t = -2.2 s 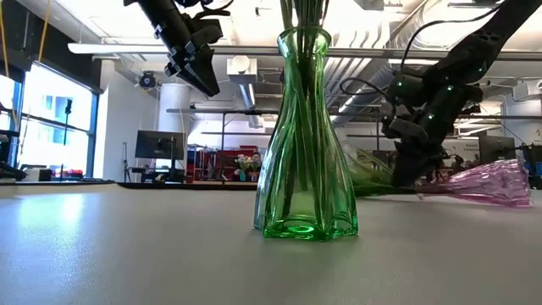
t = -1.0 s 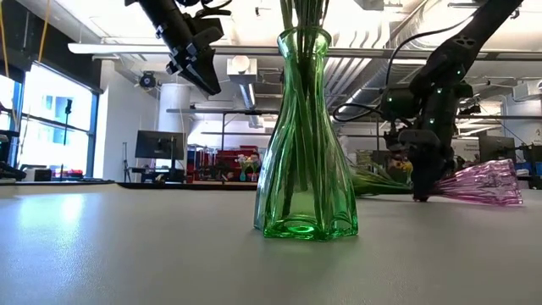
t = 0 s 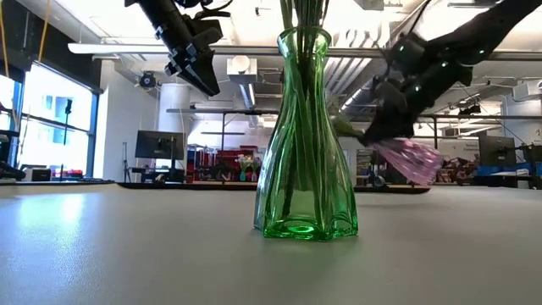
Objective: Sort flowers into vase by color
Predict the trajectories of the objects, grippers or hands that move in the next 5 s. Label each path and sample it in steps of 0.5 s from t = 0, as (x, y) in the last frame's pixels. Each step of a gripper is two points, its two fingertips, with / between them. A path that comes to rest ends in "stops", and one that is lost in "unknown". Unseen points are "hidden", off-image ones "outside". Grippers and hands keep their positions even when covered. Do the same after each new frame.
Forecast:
pink glass vase: (405, 157) (392, 134) (392, 124) (365, 90) (335, 58) (306, 25) (291, 13) (287, 15) (281, 27) (275, 42) (269, 56)
bouquet of white flowers and red tulip: (332, 122) (356, 69) (373, 52) (360, 34) hidden hidden hidden hidden hidden hidden (277, 6)
robot's left gripper: (213, 95)/(217, 93) (212, 96)/(216, 94) (217, 93)/(221, 91) (253, 53)/(255, 49) (274, 25)/(274, 18) (279, 14)/outside outside outside (287, 13)/(288, 2) (285, 24)/(286, 15) (281, 34)/(281, 26)
robot's right gripper: (364, 145)/(365, 147) (372, 94)/(373, 96) (380, 99)/(382, 101) (339, 50)/(339, 53) outside/(301, 1) outside outside outside outside outside/(271, 2) (277, 2)/(275, 17)

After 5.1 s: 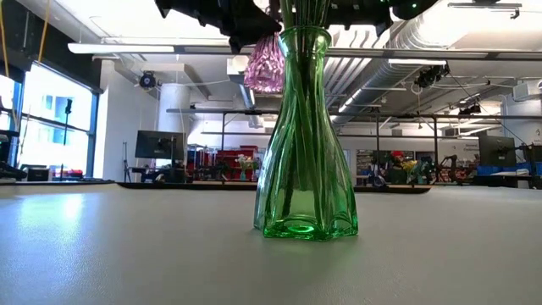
pink glass vase: (268, 59) (269, 59) (270, 59) (271, 59) (283, 57) (329, 78) (375, 132) (392, 152) (402, 161) (411, 169) (410, 169)
bouquet of white flowers and red tulip: (277, 6) (275, 6) (273, 6) (272, 6) (283, 6) (320, 18) (369, 62) (387, 81) (397, 91) (405, 100) (404, 98)
robot's left gripper: (279, 38)/(280, 30) (280, 36)/(281, 29) (280, 35)/(281, 28) (280, 34)/(281, 27) (266, 50)/(268, 40) (241, 53)/(244, 43) (239, 56)/(243, 46) (236, 60)/(240, 51) (235, 61)/(240, 53) (235, 62)/(240, 52) (237, 59)/(242, 47)
robot's right gripper: (277, 0)/(275, 16) (276, 6)/(274, 25) (270, 5)/(269, 28) (270, 13)/(269, 22) (275, 23)/(276, 29) (319, 42)/(321, 46) (368, 95)/(370, 97) (400, 134)/(403, 134) (401, 139)/(409, 140) (404, 153)/(417, 156) (412, 147)/(425, 154)

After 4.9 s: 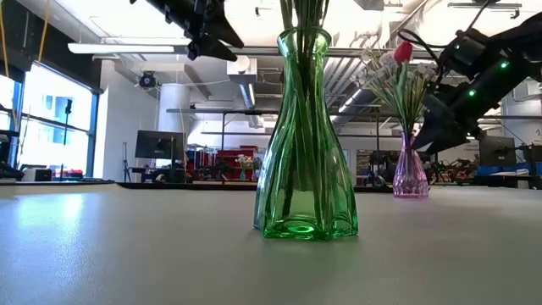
robot's left gripper: (236, 60)/(242, 49) (241, 53)/(246, 40) (244, 49)/(250, 35) (247, 46)/(250, 37) outside (206, 23)/(206, 23) (190, 52)/(190, 52) (162, 60)/(162, 60) (145, 83)/(145, 83) (137, 81)/(137, 81) (140, 89)/(140, 89)
robot's right gripper: (413, 148)/(426, 154) (406, 143)/(418, 155) (389, 103)/(395, 125) (386, 6)/(381, 20) outside outside (435, 15)/(435, 15) (431, 32)/(431, 32) (422, 58)/(422, 58) (421, 64)/(421, 64) (419, 78)/(419, 78)

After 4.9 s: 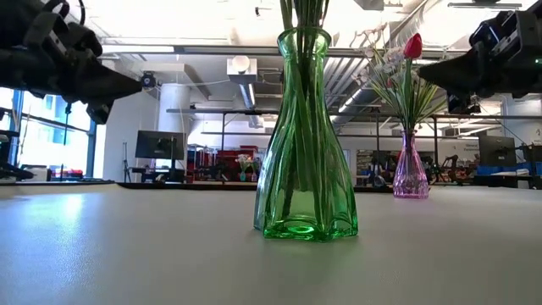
robot's right gripper: (419, 73)/(419, 73) (420, 87)/(420, 87) stops

